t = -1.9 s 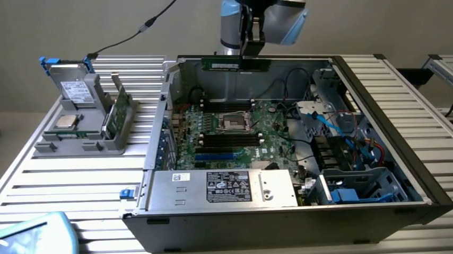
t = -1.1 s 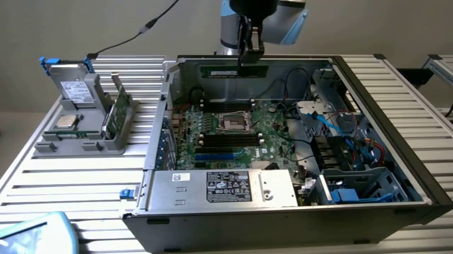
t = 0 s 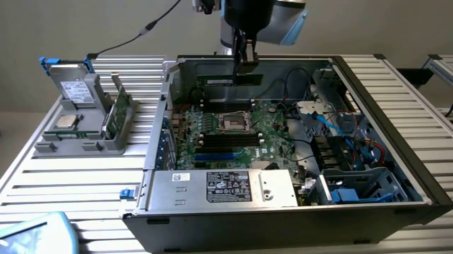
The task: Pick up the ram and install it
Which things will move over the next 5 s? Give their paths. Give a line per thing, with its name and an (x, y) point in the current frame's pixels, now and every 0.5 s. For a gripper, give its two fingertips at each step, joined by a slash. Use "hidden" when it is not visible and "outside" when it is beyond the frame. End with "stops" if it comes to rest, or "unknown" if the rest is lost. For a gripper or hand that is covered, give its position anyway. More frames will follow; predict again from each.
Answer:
green RAM stick: (230, 80) (229, 84) (229, 87) (230, 90) (231, 93) (232, 96) (233, 101) (233, 105) (233, 110) (233, 114) (233, 117)
gripper: (238, 80)/(239, 81) (237, 83)/(238, 85) (237, 87)/(237, 88) (236, 90)/(236, 91) (236, 93)/(236, 94) (240, 96)/(241, 97) (241, 100)/(241, 101) (241, 105)/(242, 106) (241, 110)/(241, 111) (241, 113)/(241, 114) (241, 117)/(241, 118)

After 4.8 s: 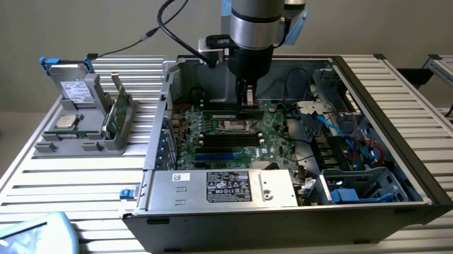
green RAM stick: (233, 116) (232, 119) (232, 122) (232, 125) (232, 128) (232, 130) (231, 133) stops
gripper: (241, 115)/(241, 117) (241, 118)/(241, 120) (240, 122)/(241, 123) (240, 124)/(240, 126) (240, 127)/(240, 128) (240, 130)/(240, 131) (239, 132)/(239, 134) stops

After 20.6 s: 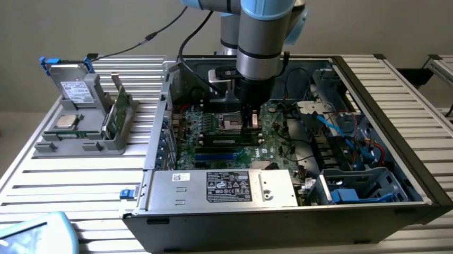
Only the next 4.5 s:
gripper: (245, 136)/(245, 136) (245, 136)/(245, 136) (245, 135)/(245, 136) (244, 135)/(244, 135) (242, 135)/(242, 136) (238, 136)/(238, 136) (235, 136)/(235, 136) (232, 136)/(233, 136) (228, 136)/(228, 136) (225, 136)/(225, 136)

